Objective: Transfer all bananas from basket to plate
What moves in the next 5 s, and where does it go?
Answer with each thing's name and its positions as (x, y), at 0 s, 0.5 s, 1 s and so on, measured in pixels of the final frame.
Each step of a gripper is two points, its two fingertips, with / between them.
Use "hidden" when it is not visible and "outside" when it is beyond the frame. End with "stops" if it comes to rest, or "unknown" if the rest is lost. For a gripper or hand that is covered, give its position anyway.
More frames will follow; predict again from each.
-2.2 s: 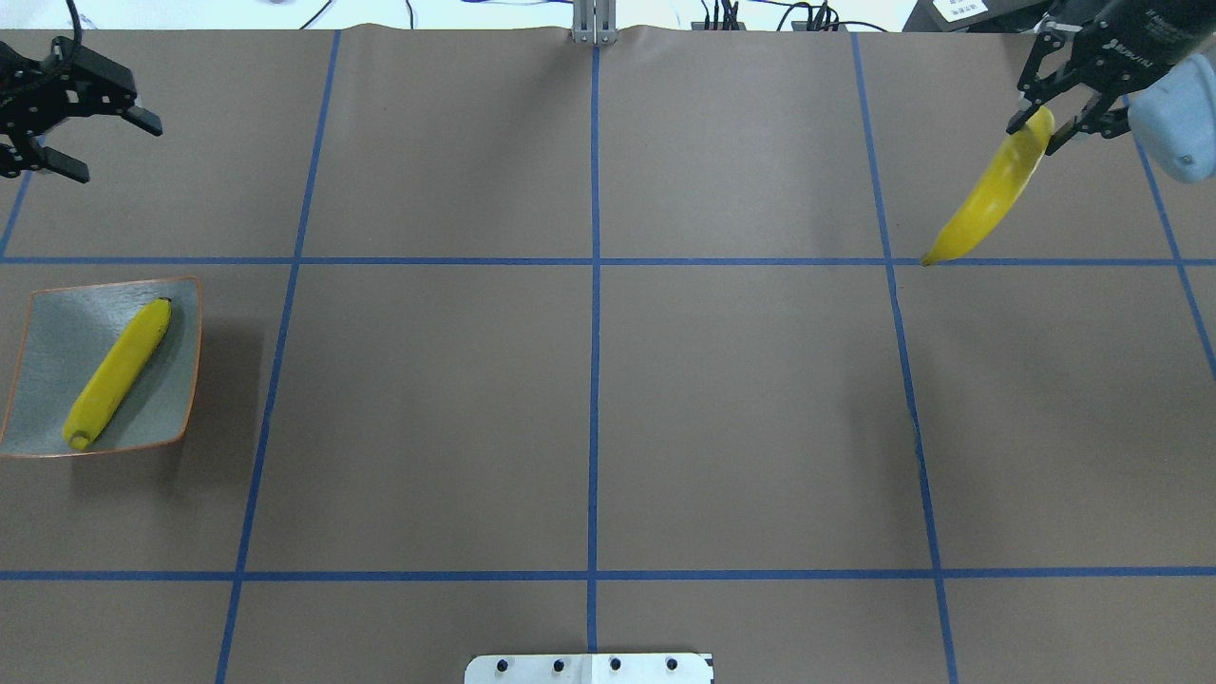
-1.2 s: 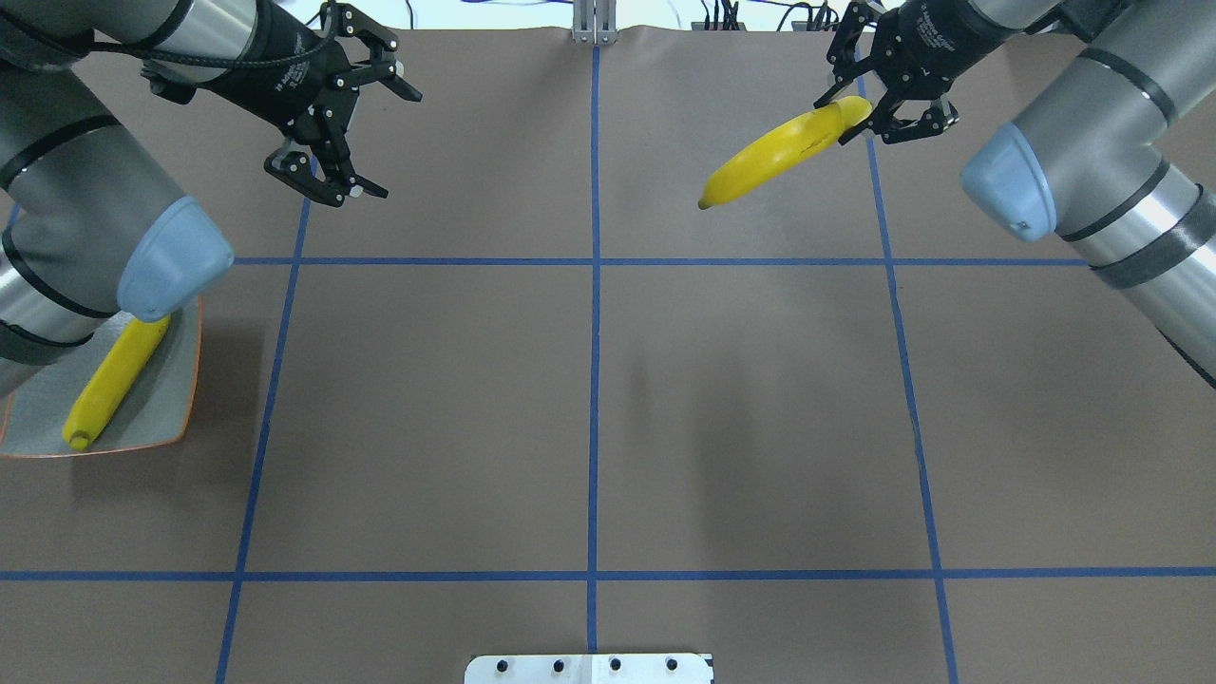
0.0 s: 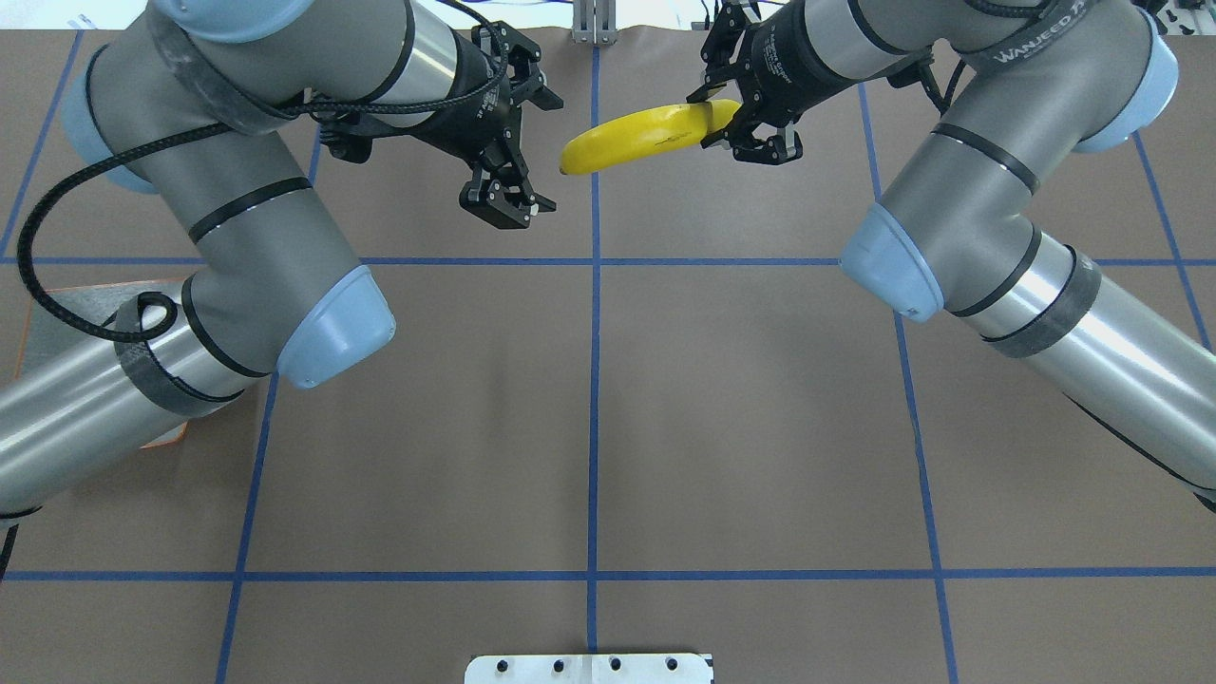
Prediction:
curved yellow banana: (648, 133) (634, 126) (632, 119) (631, 113) (633, 108) (634, 105) (586, 144) (434, 255) (244, 311) (91, 323) hidden
robot's left gripper: (550, 200)/(556, 106) (571, 185)/(573, 90) (574, 177)/(572, 82) (578, 176)/(575, 81) (583, 151)/(581, 106) (584, 141)/(580, 98) (534, 166)/(534, 123) (389, 265)/(404, 226) (189, 290)/(216, 261) (28, 283)/(59, 267) outside
robot's right gripper: (692, 106)/(704, 143) (682, 101)/(693, 140) (679, 97)/(688, 138) (678, 92)/(686, 134) (676, 88)/(683, 130) (679, 63)/(694, 146) (728, 49)/(746, 150) (778, 83)/(810, 171) (859, 116)/(911, 181) (915, 134)/(974, 186) (934, 146)/(995, 195)

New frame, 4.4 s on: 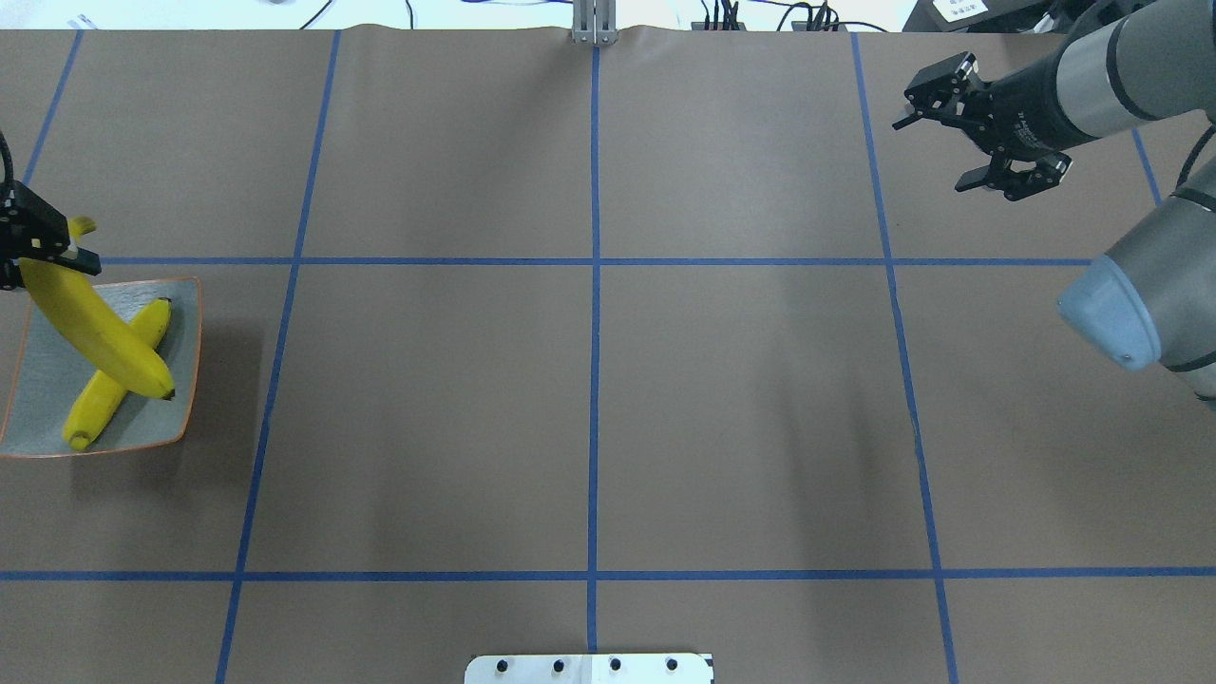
curved yellow banana: (91, 323) hidden hidden (4, 361) (20, 347) (37, 338) (91, 289) (103, 313) stops
robot's left gripper: (59, 288)/(89, 269) outside outside outside/(17, 332) (8, 312)/(43, 319) (26, 310)/(62, 318) (12, 305)/(79, 322) (9, 298)/(88, 318) (12, 266)/(91, 281) (47, 217)/(133, 211) (64, 205)/(148, 193)
robot's right gripper: (901, 128)/(959, 183) (931, 144)/(992, 192) (938, 149)/(999, 197) (939, 150)/(1001, 198) (940, 150)/(1001, 198) (940, 150)/(1002, 198) (940, 150)/(1001, 198) (945, 144)/(1006, 194) (983, 145)/(1046, 191) (1056, 184)/(1128, 211) (1170, 216)/outside

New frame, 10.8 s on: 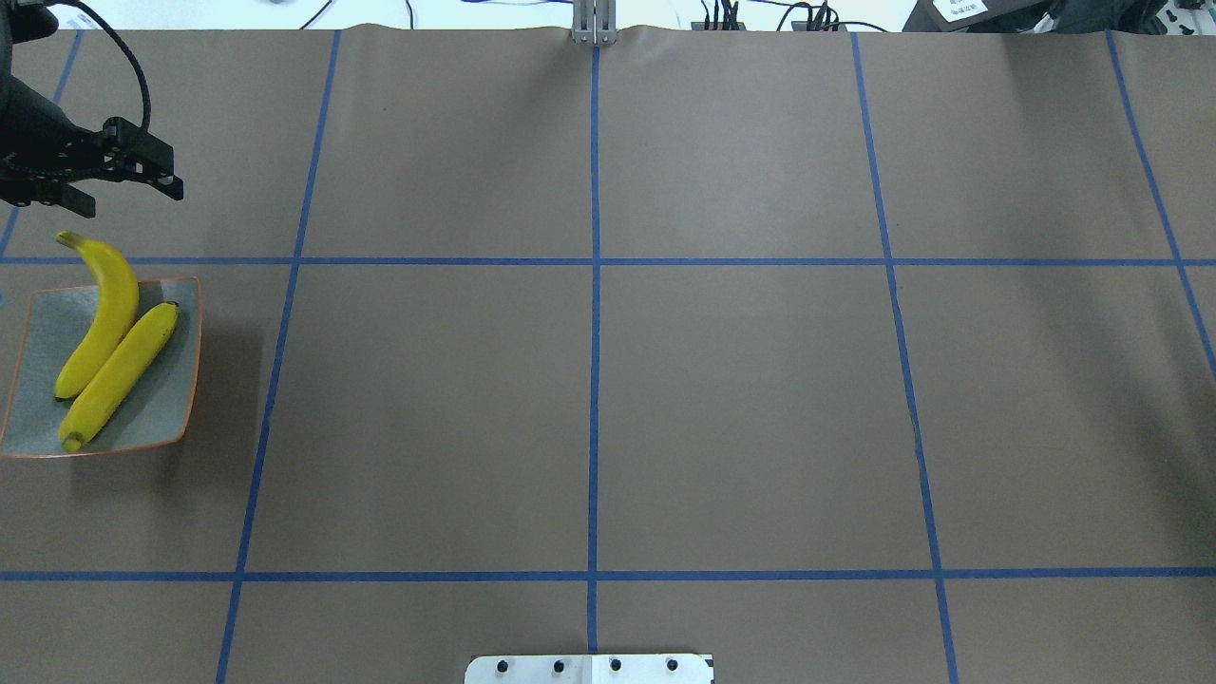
thick yellow banana: hidden (1208, 105) (1003, 139) (864, 189) (755, 237) (695, 262) (637, 249) (612, 244) (608, 241) stops
robot's left gripper: (87, 210)/(171, 194) (107, 197)/(189, 177) (206, 195)/(282, 159) (348, 186)/(412, 132) (437, 178)/(498, 114) (500, 215)/(557, 137) (554, 231)/(610, 148) (572, 243)/(628, 164) (592, 237)/(642, 166) (594, 233)/(641, 168) (607, 224)/(645, 169)
robot's right gripper: outside (1198, 157)/outside (981, 176)/(1016, 178) (820, 237)/(854, 239) (749, 287)/(783, 287) (689, 312)/(725, 312) (625, 296)/(660, 301) (598, 282)/(634, 290) (588, 277)/(625, 286) stops

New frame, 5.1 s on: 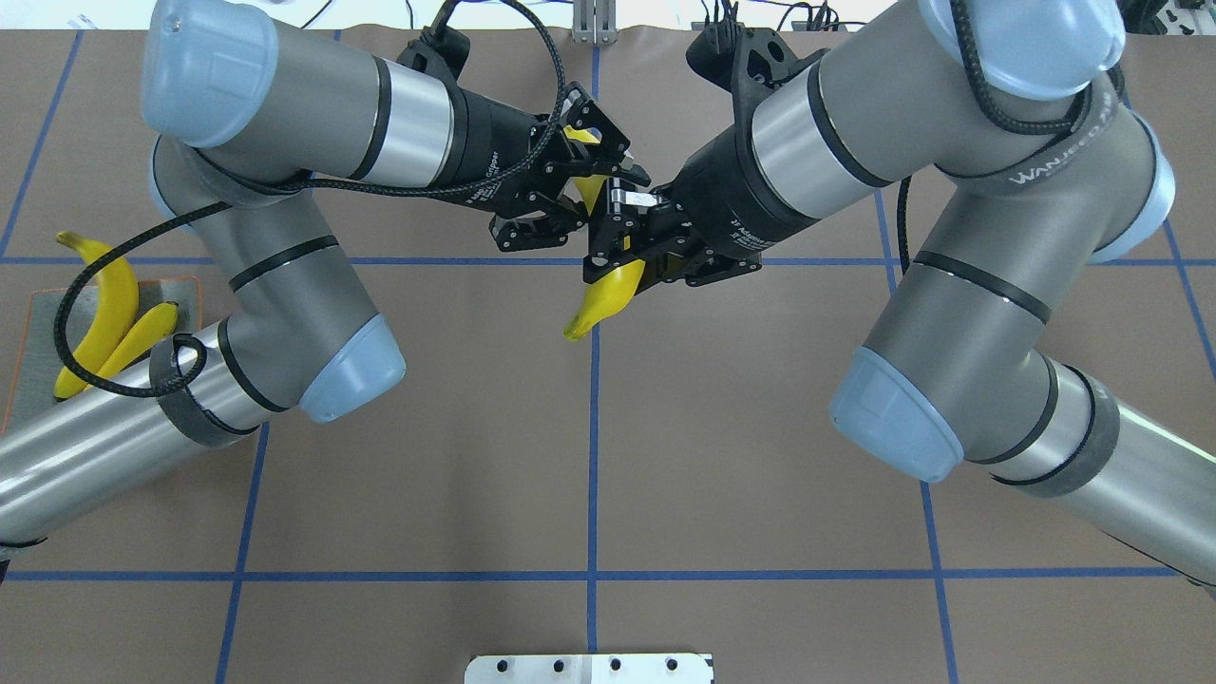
thick yellow banana: (604, 236) (599, 236) (581, 240) (423, 264) (211, 287) (116, 314) (88, 343) (88, 366) (99, 373) (116, 372) (129, 375)
robot's left gripper: (609, 222)/(644, 172) (615, 211)/(636, 182) (594, 216)/(614, 187) (422, 244)/(442, 222) (238, 284)/(258, 274) (128, 302)/(152, 303) (103, 335)/(132, 343) (91, 365)/(122, 375) (112, 364)/(142, 376) (126, 363)/(155, 374) (125, 365)/(156, 377)
robot's right gripper: (589, 275)/(627, 285) (581, 272)/(632, 287) (622, 241)/(708, 270) (724, 205)/(803, 241) (823, 181)/(896, 215) (860, 177)/(932, 209) (879, 177)/(950, 209) (887, 178)/(959, 210) (911, 171)/(982, 204) (928, 170)/(1000, 202) (935, 161)/(1006, 194)

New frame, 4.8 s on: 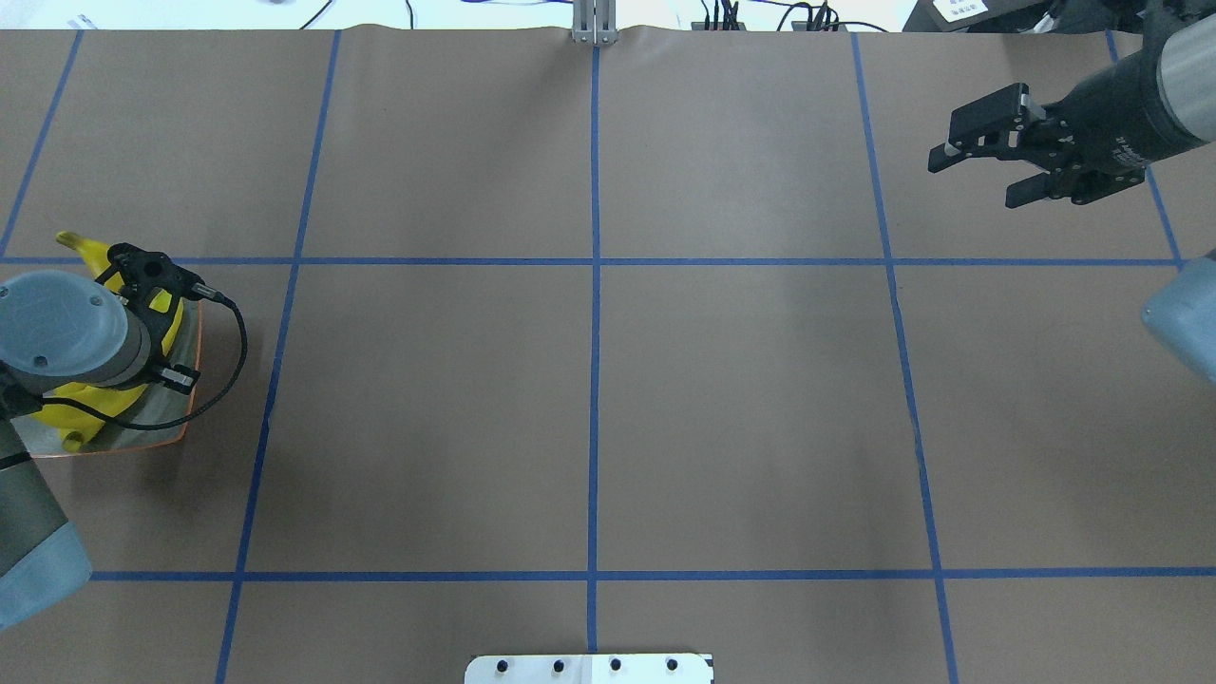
robot's left gripper: (126, 364)/(155, 375) (117, 361)/(166, 380) (107, 347)/(185, 381) (120, 305)/(202, 338) (178, 290)/(262, 306) (86, 230)/(173, 255) (7, 208)/(96, 236) outside/(82, 247) stops
robot's right gripper: (932, 166)/(1003, 198) (934, 159)/(1005, 192) (933, 156)/(1005, 189) (959, 145)/(1030, 180) (1084, 170)/(1158, 194) (1199, 221)/outside outside outside outside outside outside

